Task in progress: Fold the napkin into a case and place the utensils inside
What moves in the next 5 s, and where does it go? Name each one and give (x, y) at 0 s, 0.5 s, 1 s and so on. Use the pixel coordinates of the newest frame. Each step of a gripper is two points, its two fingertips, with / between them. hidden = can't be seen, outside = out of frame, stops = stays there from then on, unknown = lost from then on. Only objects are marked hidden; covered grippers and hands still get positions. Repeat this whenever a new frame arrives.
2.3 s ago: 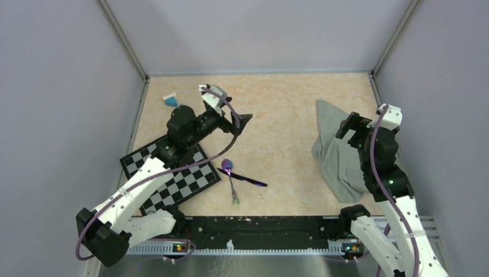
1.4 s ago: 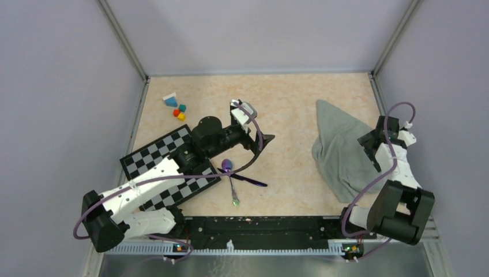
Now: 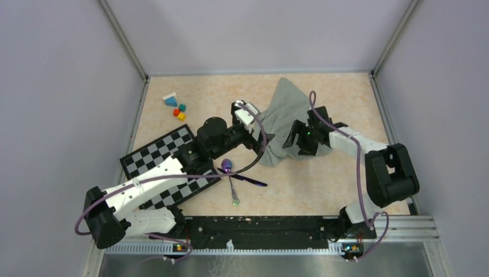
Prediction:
grey-green cloth napkin: (291, 126) (297, 126) (303, 127) (309, 128) (311, 128) (306, 128) (298, 128) (298, 129) (300, 131) (298, 132) (296, 133)
robot's left gripper: (257, 117)/(274, 134) (252, 125)/(270, 129) (261, 141)/(272, 140) (279, 139)/(283, 138) (281, 129)/(281, 129) (278, 130)/(278, 130) (263, 124)/(263, 124) (275, 104)/(282, 106) (252, 135)/(265, 138) (258, 169)/(268, 171) (261, 172)/(270, 175)
robot's right gripper: (284, 146)/(298, 153) (301, 150)/(301, 150) (332, 145)/(343, 147) (315, 148)/(330, 148) (314, 150)/(327, 150) (314, 155)/(318, 155) (338, 151)/(338, 151) (350, 142)/(350, 142) (357, 147)/(357, 147) (354, 144)/(354, 144) (352, 142)/(352, 142)

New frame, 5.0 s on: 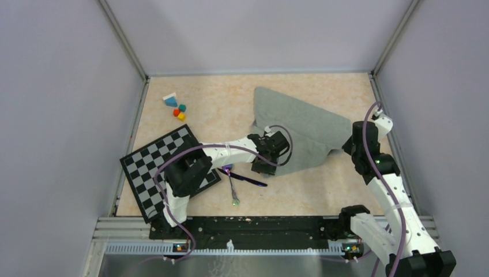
grey-green cloth napkin: (296, 133) (296, 133) (298, 137) (299, 139) (299, 140) (299, 140) (301, 134) (303, 125) (305, 119) (304, 126) (303, 133)
robot's left gripper: (261, 172)/(270, 174) (262, 173)/(265, 173) (256, 169)/(256, 169) (248, 167)/(248, 167) (248, 167)/(248, 167) (248, 167)/(248, 167) (246, 165)/(246, 165) (241, 122)/(241, 122) (200, 69)/(200, 69) (253, 65)/(253, 65) (256, 74)/(272, 77)
robot's right gripper: (352, 142)/(352, 142) (349, 144)/(350, 144) (333, 151)/(349, 162) (344, 162)/(355, 172) (331, 165)/(343, 170) (333, 164)/(343, 169) (343, 164)/(343, 164) (368, 117)/(369, 117) (429, 112)/(430, 113) (381, 105)/(381, 106) (372, 103)/(388, 112)

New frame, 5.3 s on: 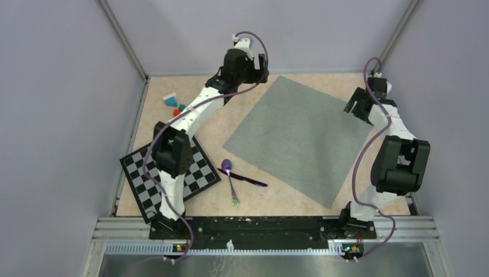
robot's left gripper: (248, 73)/(267, 73) (248, 129)/(264, 127) (245, 130)/(261, 131) (244, 134)/(260, 136) (245, 135)/(260, 138) (242, 133)/(257, 137) (242, 133)/(256, 137) (240, 134)/(254, 136) (235, 135)/(251, 136) (229, 149)/(242, 145) (228, 150)/(238, 147)
robot's right gripper: (349, 112)/(365, 120) (315, 144)/(331, 151) (324, 157)/(338, 169) (332, 147)/(345, 159) (334, 160)/(349, 172) (339, 190)/(344, 196) (342, 192)/(347, 199) (342, 189)/(347, 196) (344, 191)/(344, 192) (344, 189)/(344, 189) (344, 185)/(344, 185)

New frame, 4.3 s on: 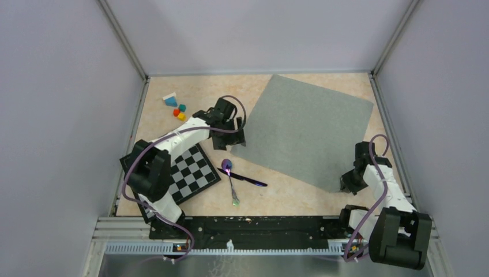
grey-green cloth napkin: (304, 132) (304, 132) (304, 132) (304, 131) (302, 131) (296, 133) (293, 134) (302, 132) (301, 127) stops
robot's left gripper: (228, 149)/(244, 145) (229, 149)/(240, 146) (228, 151)/(239, 147) (231, 153)/(238, 149) (233, 151)/(233, 151) (231, 103)/(231, 103) (251, 48)/(251, 48) (267, 65)/(267, 65) (261, 82)/(261, 82) (250, 111)/(250, 111) (245, 119)/(245, 119)
robot's right gripper: (344, 190)/(344, 191) (344, 186)/(344, 186) (344, 185)/(344, 185) (344, 185)/(344, 185) (341, 179)/(341, 179) (378, 132)/(379, 132) (388, 98)/(388, 98) (373, 100)/(373, 100) (361, 112)/(362, 112) (346, 147)/(346, 147) (344, 152)/(344, 152)

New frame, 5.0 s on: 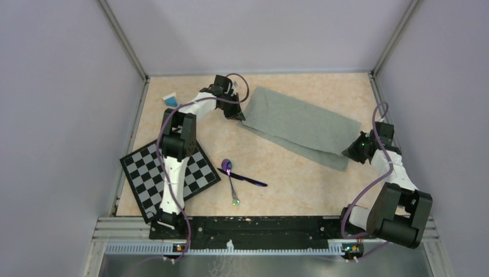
robot's left gripper: (244, 119)/(244, 119) (241, 120)/(241, 120) (240, 121)/(240, 121) (239, 121)/(239, 121) (239, 121)/(239, 121) (240, 122)/(240, 122) (239, 126)/(239, 126) (236, 126)/(240, 125) (230, 118)/(243, 117) (237, 125)/(248, 123) (229, 122)/(240, 121)
robot's right gripper: (344, 153)/(344, 153) (342, 158)/(342, 158) (339, 166)/(339, 166) (340, 162)/(341, 162) (341, 165)/(341, 165) (341, 166)/(341, 166) (341, 165)/(341, 165) (341, 165)/(342, 166) (335, 156)/(341, 162) (323, 156)/(330, 162) (325, 162)/(331, 167)

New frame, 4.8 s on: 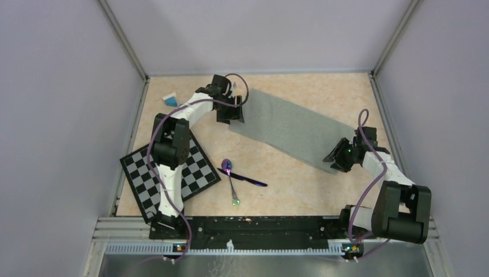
robot's left gripper: (231, 123)/(243, 122) (228, 125)/(236, 124) (231, 129)/(235, 128) (230, 128)/(236, 129) (225, 127)/(231, 127) (229, 129)/(230, 129) (229, 122)/(233, 122) (229, 128)/(232, 128) (231, 125)/(231, 125) stops

